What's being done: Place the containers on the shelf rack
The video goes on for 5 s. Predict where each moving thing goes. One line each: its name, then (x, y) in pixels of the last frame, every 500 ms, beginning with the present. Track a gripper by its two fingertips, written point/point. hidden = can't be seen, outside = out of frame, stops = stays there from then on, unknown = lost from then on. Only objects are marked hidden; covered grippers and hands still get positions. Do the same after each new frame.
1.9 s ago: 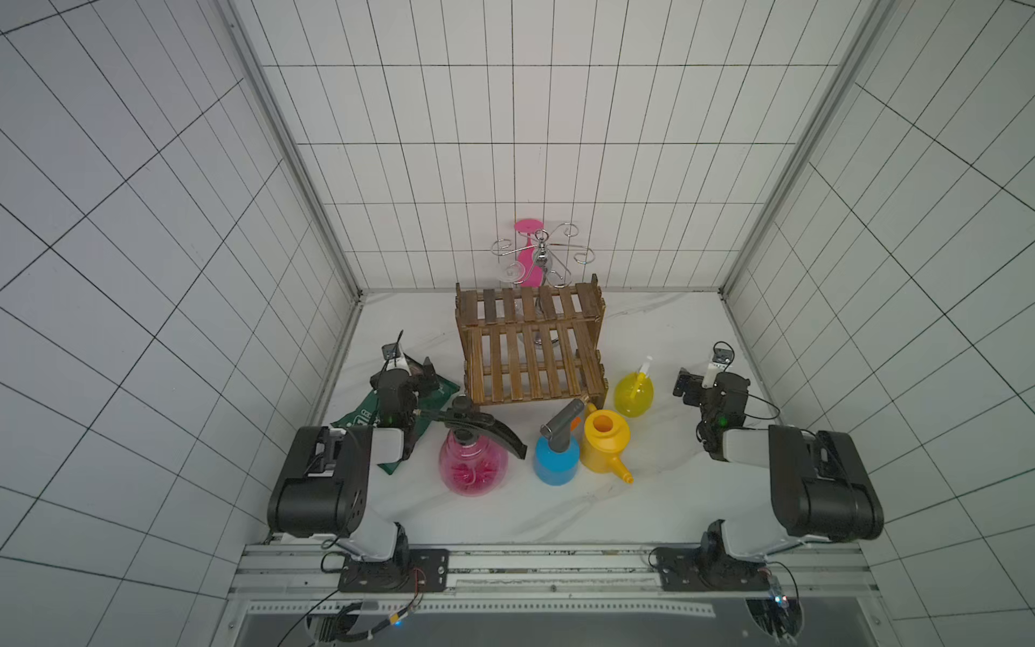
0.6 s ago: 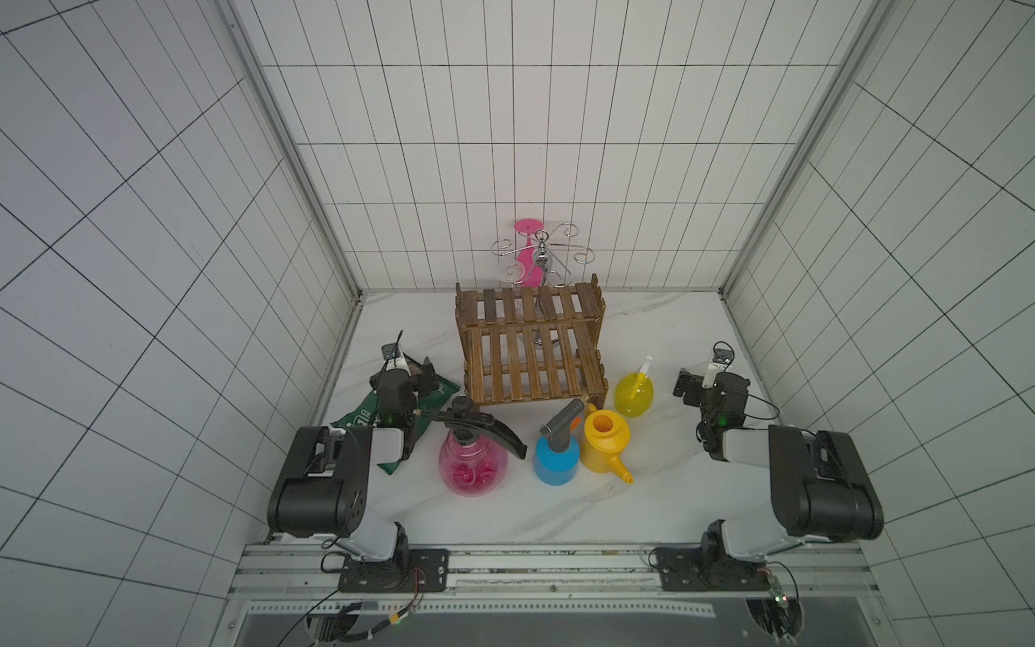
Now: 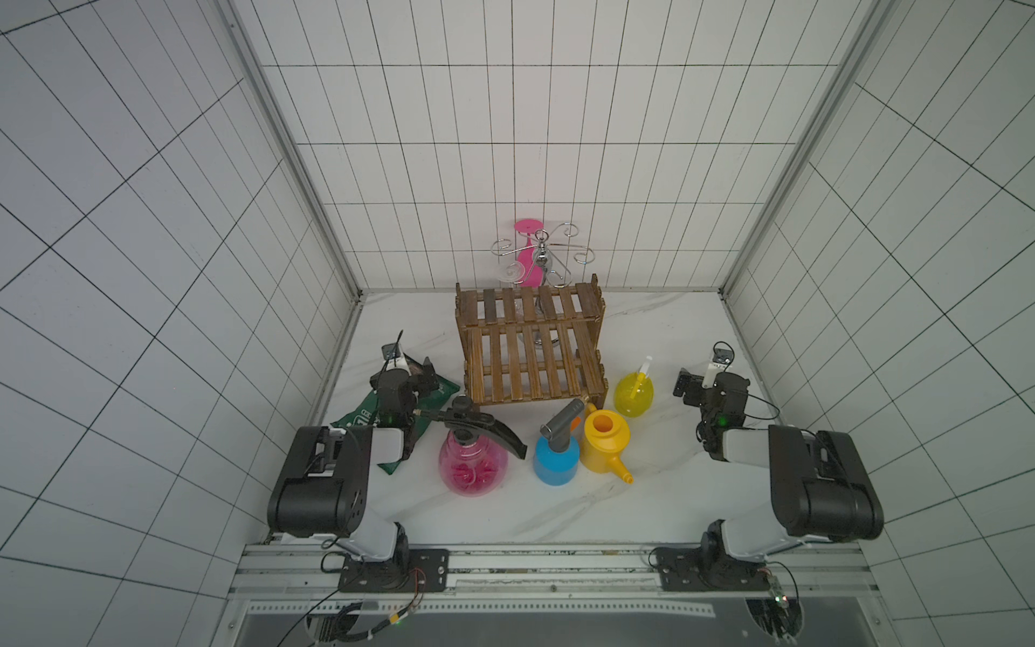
robot's left gripper: (389, 367)/(426, 359) (389, 367)/(426, 359) (389, 367)/(426, 359) (389, 367)/(426, 359) (389, 367)/(426, 359) (389, 367)/(426, 359) (389, 367)/(426, 359) (358, 349)/(397, 330) (364, 328)/(403, 305) (392, 320)/(425, 302) (392, 349)/(424, 341)
robot's right gripper: (683, 368)/(722, 375) (683, 368)/(722, 375) (683, 368)/(722, 375) (683, 368)/(722, 375) (683, 368)/(722, 375) (683, 368)/(722, 375) (683, 368)/(722, 375) (707, 330)/(750, 342) (656, 343)/(683, 341) (581, 366)/(595, 333) (534, 420)/(545, 381)

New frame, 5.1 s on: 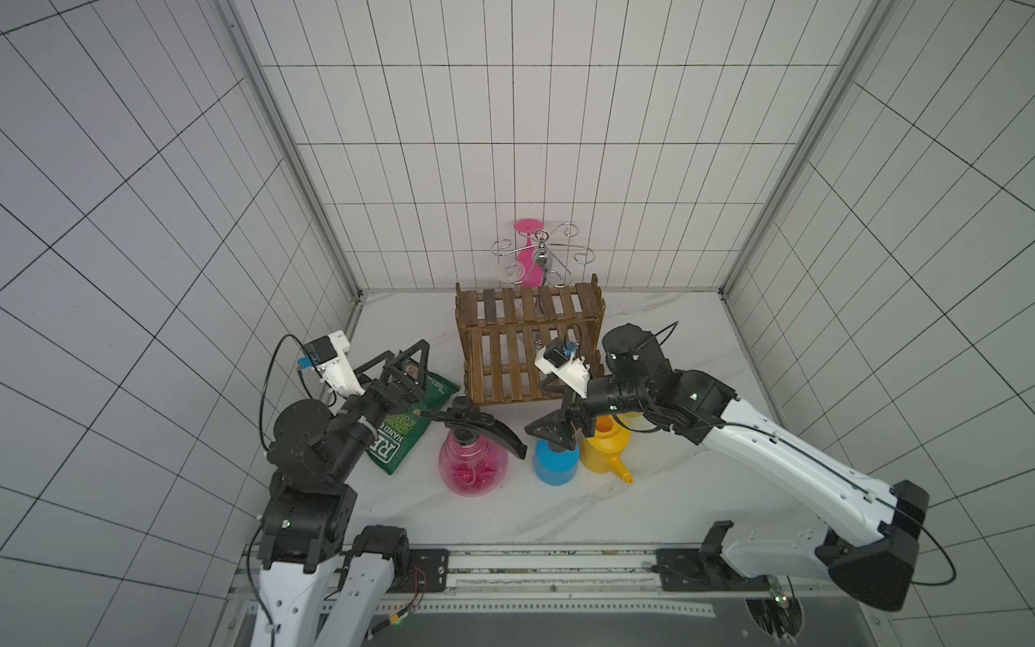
pink pump sprayer: (474, 451) (474, 451) (474, 451) (474, 451) (474, 451) (475, 454) (473, 416) (489, 370) (503, 351) stops
robot's left gripper: (392, 352)/(425, 344) (385, 360)/(423, 356) (373, 366)/(413, 360) (371, 367)/(412, 360) (371, 367)/(412, 360) (369, 369)/(410, 361) (353, 374)/(396, 361) stops
robot's right gripper: (526, 430)/(537, 390) (499, 440)/(512, 399) (486, 437)/(496, 400) (484, 444)/(489, 412) (483, 444)/(485, 422) (483, 440)/(485, 427) (490, 412)/(492, 398) (522, 348)/(526, 337) (523, 333)/(527, 323) (520, 332)/(524, 322) (511, 335)/(516, 320)

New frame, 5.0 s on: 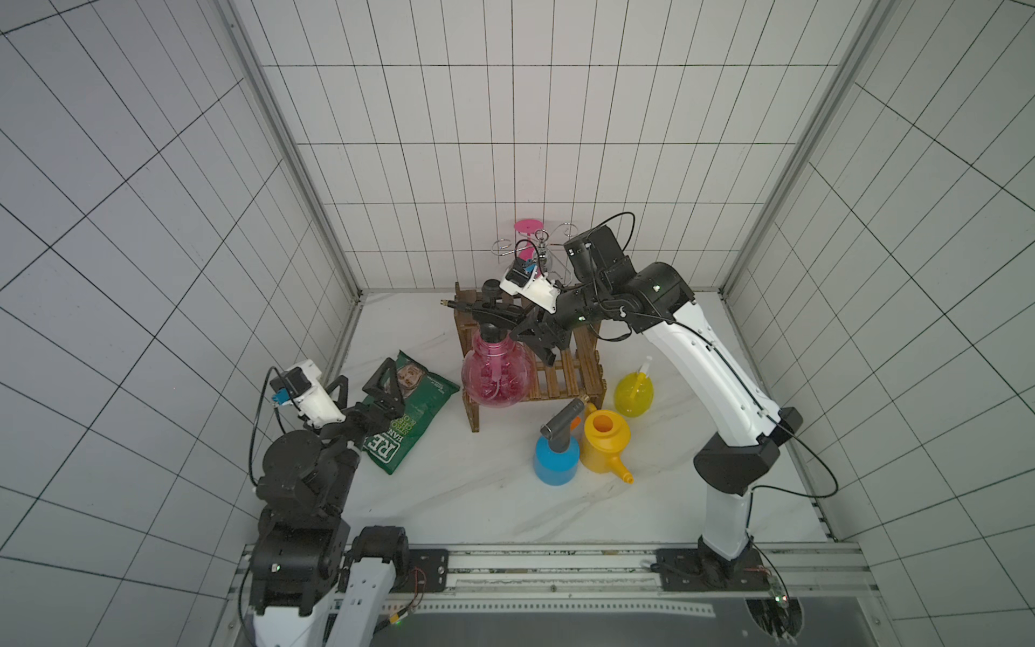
blue spray bottle: (558, 446) (558, 446) (558, 446) (558, 446) (558, 446) (558, 446) (558, 446) (558, 446) (553, 446) (547, 446) (499, 348)
robot's left gripper: (346, 376)/(390, 362) (347, 376)/(391, 362) (349, 376)/(393, 362) (411, 369)/(445, 378) (499, 423)/(518, 444) (525, 443)/(561, 480) (528, 432)/(559, 465) (549, 421)/(575, 448) (566, 429)/(575, 439) (551, 437)/(560, 449) (489, 345)/(501, 361)
robot's right gripper: (511, 334)/(515, 321) (507, 344)/(518, 312) (527, 356)/(543, 314) (593, 418)/(613, 376) (619, 424)/(645, 403) (624, 416)/(648, 400) stops

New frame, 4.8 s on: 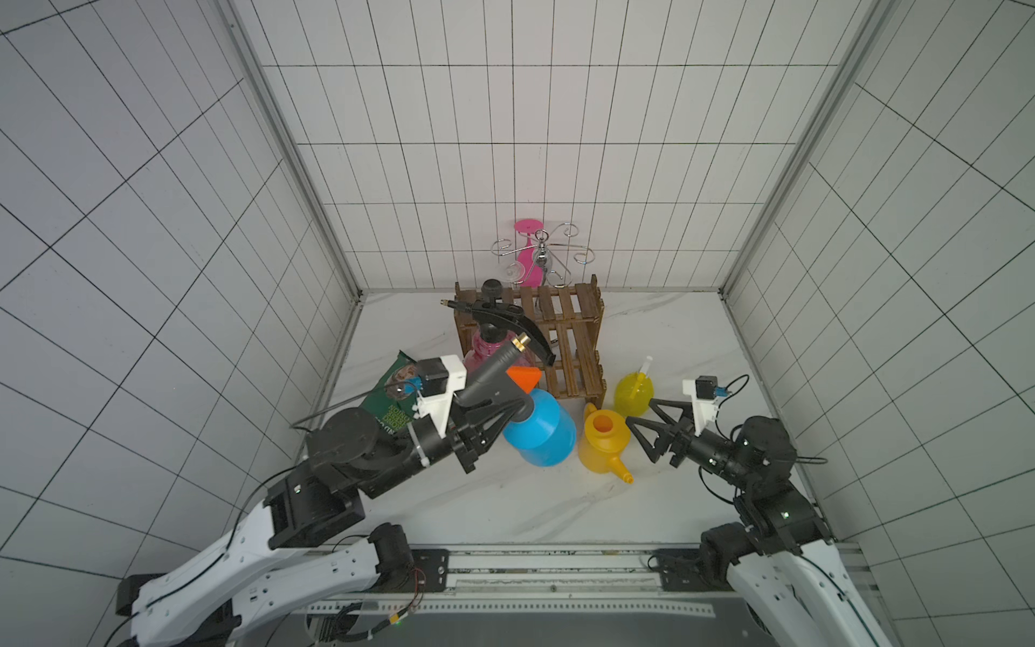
blue spray bottle: (524, 406) (450, 233) (429, 157) (448, 193) (467, 229) (475, 247) (478, 252) stops
robot's left gripper: (511, 384)/(521, 399) (428, 221)/(448, 232) (410, 137)/(426, 139) (446, 167)/(458, 172) (462, 204)/(473, 209) (471, 223)/(480, 229) (476, 229)/(485, 235) (475, 226)/(490, 237) (460, 214)/(492, 235) (414, 185)/(455, 202) (376, 297)/(412, 307)

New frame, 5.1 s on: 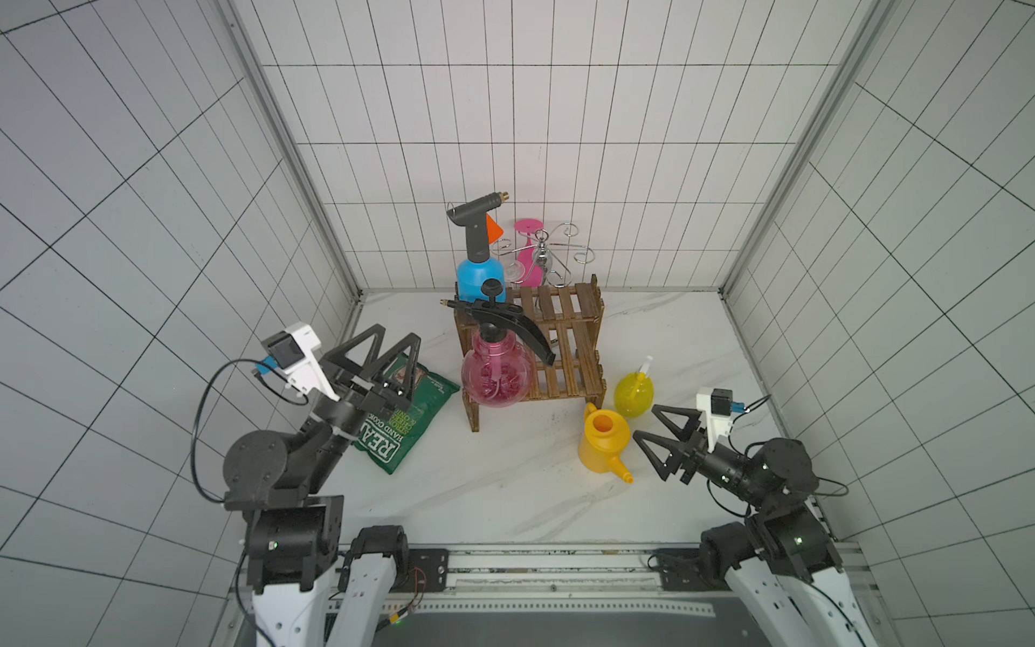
yellow watering can: (605, 443) (605, 443) (605, 443) (605, 443) (605, 443) (605, 443) (605, 443) (608, 453) (598, 457) (606, 427) (605, 386)
robot's left gripper: (382, 327)/(415, 337) (452, 406)/(466, 412) (489, 441)/(513, 454) (479, 437)/(507, 448) (476, 437)/(505, 447) (474, 436)/(504, 446) (473, 437)/(503, 447) (472, 437)/(501, 448) stops
robot's right gripper: (634, 432)/(651, 408) (640, 425)/(663, 408) (650, 407)/(679, 406) (624, 401)/(652, 399) (612, 445)/(636, 439) (607, 467)/(631, 462) (612, 470)/(625, 466) (616, 480)/(626, 476) (612, 493)/(619, 485) (620, 458)/(628, 450) (613, 415)/(624, 409)

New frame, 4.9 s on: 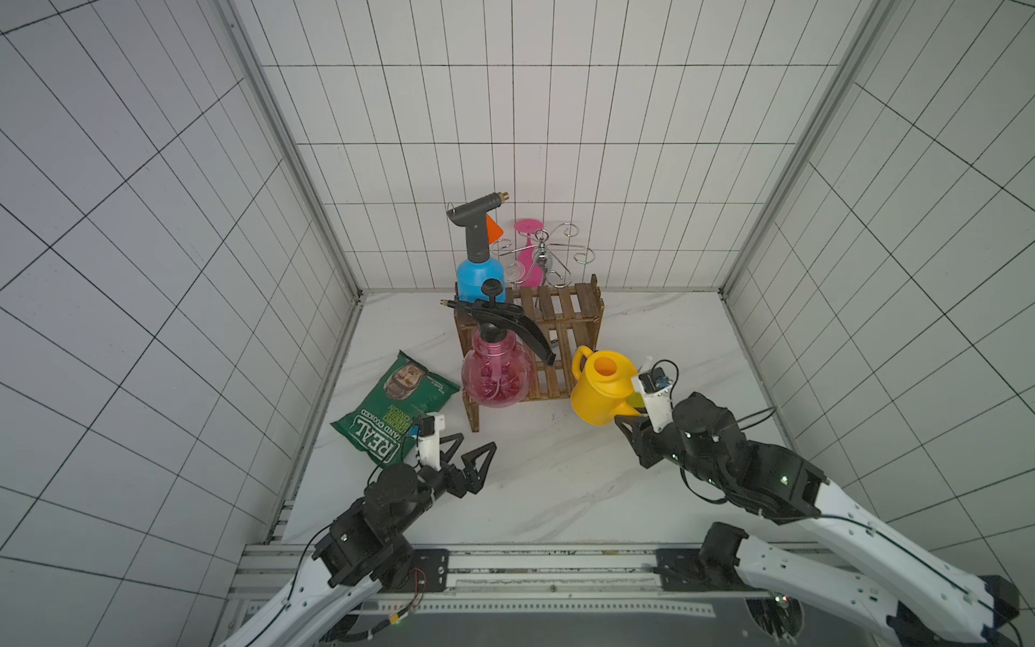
yellow watering can: (608, 388) (591, 375) (579, 366) stops
robot's right gripper: (615, 418)/(626, 412) (605, 402)/(614, 397) (593, 388)/(601, 382) (590, 385)/(600, 376) (590, 383)/(605, 371) (609, 400)/(633, 377) (659, 386)/(688, 393) (646, 358)/(680, 372) (635, 361)/(664, 370) (639, 368)/(656, 372) (650, 369)/(657, 370)

